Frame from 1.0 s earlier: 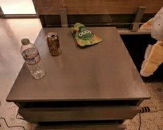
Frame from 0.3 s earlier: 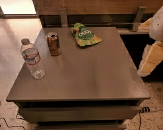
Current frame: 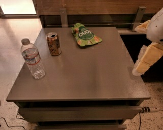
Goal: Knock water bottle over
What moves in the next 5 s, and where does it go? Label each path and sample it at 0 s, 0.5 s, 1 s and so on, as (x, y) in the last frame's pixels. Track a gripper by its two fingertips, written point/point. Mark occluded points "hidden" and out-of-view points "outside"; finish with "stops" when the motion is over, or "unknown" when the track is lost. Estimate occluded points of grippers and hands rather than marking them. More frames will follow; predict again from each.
robot gripper with yellow fingers: (134, 73)/(136, 29) (119, 73)/(123, 35) (107, 72)/(112, 37) (96, 71)/(104, 37) (86, 70)/(95, 38) (72, 66)/(84, 34) (59, 63)/(73, 31) (46, 65)/(63, 33) (35, 66)/(52, 34) (32, 67)/(49, 36) (26, 70)/(46, 40)

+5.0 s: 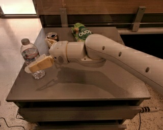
clear plastic water bottle: (33, 60) (33, 60) (32, 60) (32, 60) (32, 58) (38, 51) (43, 49) (47, 56) (48, 61) (49, 67) (49, 68)
robot gripper with yellow fingers: (26, 70)/(46, 40) (26, 64)/(36, 48) (25, 62)/(32, 51) (25, 61)/(32, 51) (25, 60)/(32, 49) (31, 54)/(37, 43) (36, 52)/(40, 41) (40, 59)/(43, 48) (40, 64)/(44, 53) (42, 71)/(45, 60) (41, 72)/(44, 61)

